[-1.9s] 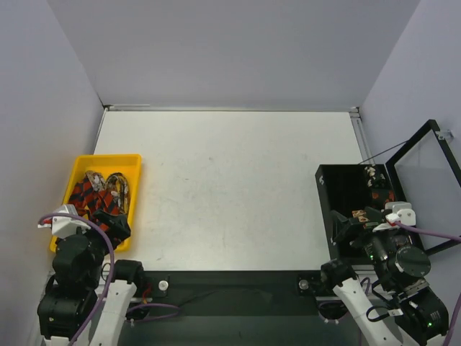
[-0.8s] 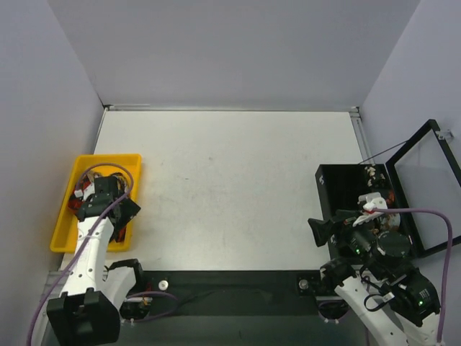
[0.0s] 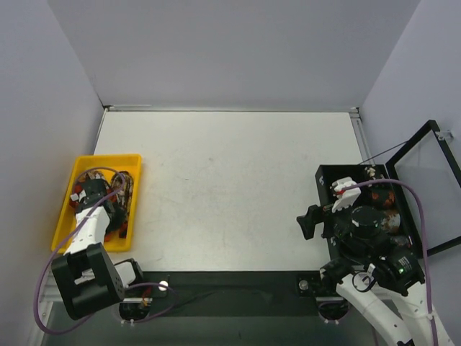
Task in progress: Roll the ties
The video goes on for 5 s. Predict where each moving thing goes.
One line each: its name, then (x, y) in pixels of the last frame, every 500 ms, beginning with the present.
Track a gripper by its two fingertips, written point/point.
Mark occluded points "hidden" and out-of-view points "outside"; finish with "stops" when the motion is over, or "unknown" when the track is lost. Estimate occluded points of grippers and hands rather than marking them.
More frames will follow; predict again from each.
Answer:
orange and navy striped tie: (97, 207) (97, 199) (102, 208) (104, 209) (104, 208) (106, 207) (116, 199) (130, 183) (162, 155) (180, 145) (197, 168)
brown floral tie: (112, 188) (114, 185) (115, 185) (115, 185) (112, 185) (113, 184) (114, 187) (117, 191) (110, 184) (109, 179) (113, 178)
left gripper: (115, 226)/(125, 214) (107, 207)/(114, 198) (118, 218)/(126, 209) (127, 216)/(135, 207) (137, 212)/(144, 202) (136, 208)/(143, 200) (142, 175)/(146, 167) (153, 134)/(157, 126) (206, 103)/(211, 97) (242, 97)/(245, 90) (283, 141)/(289, 134)
right gripper: (308, 239)/(297, 218) (306, 236)/(296, 215) (304, 236)/(293, 216) (305, 237)/(294, 217) (305, 239)/(294, 218) (304, 238)/(293, 218) (304, 237)/(293, 217) (305, 236)/(295, 215) (308, 232)/(298, 211) (313, 233)/(305, 209) (315, 235)/(308, 212)

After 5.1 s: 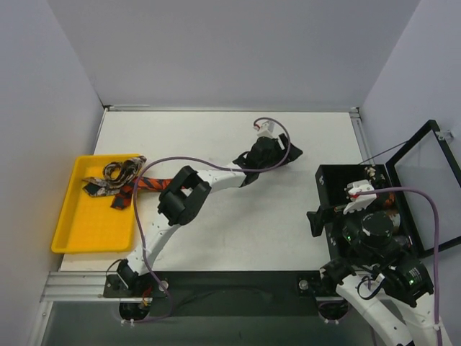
brown floral tie: (115, 177) (112, 178) (112, 178) (112, 178) (112, 180) (110, 184) (108, 184) (107, 184) (107, 184) (107, 184) (113, 185)
yellow plastic tray: (99, 203) (99, 203) (99, 203) (99, 203) (99, 203) (99, 203) (99, 203) (99, 203) (99, 203) (99, 203) (110, 201)
left gripper: (295, 159)/(302, 151) (227, 130)/(216, 99) (188, 151)/(169, 120) (149, 170)/(121, 141) (118, 173)/(82, 160) (133, 176)/(121, 146) (150, 180)/(144, 151) (154, 188)/(145, 158) (151, 189)/(139, 160) (136, 195)/(143, 184) (148, 188)/(155, 175)
right gripper: (315, 236)/(308, 213) (305, 231)/(298, 212) (302, 232)/(293, 213) (298, 231)/(288, 214) (293, 215)/(289, 203) (290, 164)/(305, 165) (288, 153)/(302, 157) (282, 155)/(296, 159) (279, 161)/(288, 164) (282, 161)/(286, 164) (281, 164)/(285, 166)

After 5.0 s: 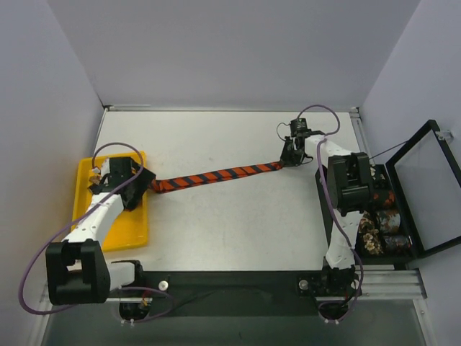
orange and navy striped tie: (202, 178) (202, 178) (202, 179) (198, 180) (210, 175) (238, 179) (242, 176) (244, 173) (228, 169) (231, 171) (231, 171)
brown floral tie: (112, 185) (121, 186) (118, 187) (111, 188) (116, 192) (114, 182) (113, 185) (112, 188) (112, 195) (118, 194) (120, 196)
yellow plastic tray: (109, 201) (122, 202) (120, 202) (111, 202) stops
left gripper: (148, 187)/(155, 175) (143, 202)/(151, 178) (83, 201)/(90, 187) (59, 182)/(70, 171) (129, 151)/(110, 129) (177, 194)/(187, 182) (184, 184)/(190, 176) (188, 172)/(191, 166) (171, 141)/(178, 136) (173, 149)/(182, 142) (159, 176)/(172, 168)
right gripper: (281, 164)/(285, 166) (280, 166)/(284, 168) (280, 167)/(284, 169) (279, 169)/(283, 171) (300, 148)/(303, 151) (321, 148)/(325, 152) (313, 158)/(317, 162) (305, 170)/(309, 174) (292, 195)/(297, 198) (300, 197)/(304, 201) (303, 196)/(307, 200)

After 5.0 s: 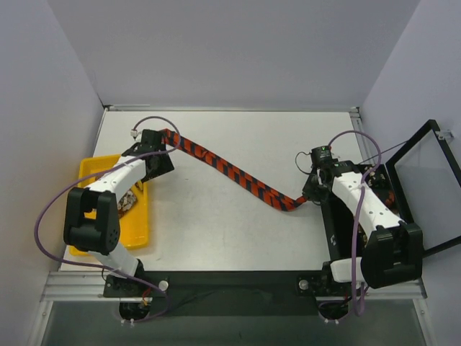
orange and navy striped tie: (231, 171) (231, 171) (233, 172) (233, 172) (231, 171) (215, 179) stops
brown floral tie: (120, 195) (112, 198) (110, 198) (110, 197) (109, 197) (109, 197) (107, 195) stops
yellow plastic tray: (111, 202) (95, 208) stops
left gripper: (160, 175)/(173, 168) (146, 184)/(159, 175) (170, 175)/(157, 147) (174, 178)/(160, 150) (174, 182)/(161, 153) (172, 183)/(160, 154) (191, 187)/(183, 157) (214, 191)/(208, 162) (222, 206)/(233, 191) (237, 213)/(246, 200) (247, 208)/(254, 200)
right gripper: (303, 196)/(307, 200) (303, 196)/(315, 204) (265, 183)/(279, 178) (236, 168)/(254, 177) (234, 174)/(247, 192) (220, 186)/(229, 194) (250, 191)/(263, 185) (280, 213)/(294, 218) (290, 217)/(301, 225) stops

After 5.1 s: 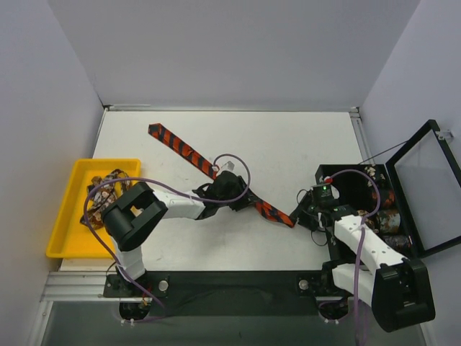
left gripper: (249, 205)/(256, 199) (250, 199)/(258, 193) (247, 196)/(254, 189) (243, 194)/(249, 187) (236, 191)/(243, 185) (212, 176)/(220, 169) (180, 146)/(190, 140) (172, 139)/(182, 134) (173, 140)/(182, 136) (174, 136)/(181, 133) (173, 133)/(183, 130)

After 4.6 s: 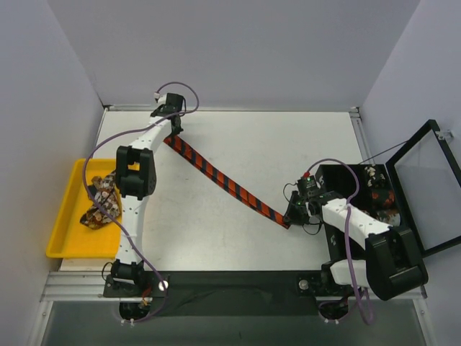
left gripper: (174, 135)/(181, 131) (172, 132)/(183, 129) (171, 130)/(185, 127) (208, 156)/(214, 136) (236, 177)/(238, 148) (250, 188)/(253, 160) (264, 200)/(267, 172) (269, 207)/(274, 181) (267, 204)/(278, 179) (252, 204)/(274, 188) (222, 193)/(237, 175)
right gripper: (285, 220)/(290, 223) (284, 216)/(292, 221) (283, 211)/(295, 218) (291, 224)/(301, 231) (294, 230)/(303, 237) (294, 228)/(301, 235) (294, 226)/(300, 233) (294, 226)/(300, 232) (295, 226)/(301, 233) (293, 225)/(301, 232) (276, 216)/(288, 218)

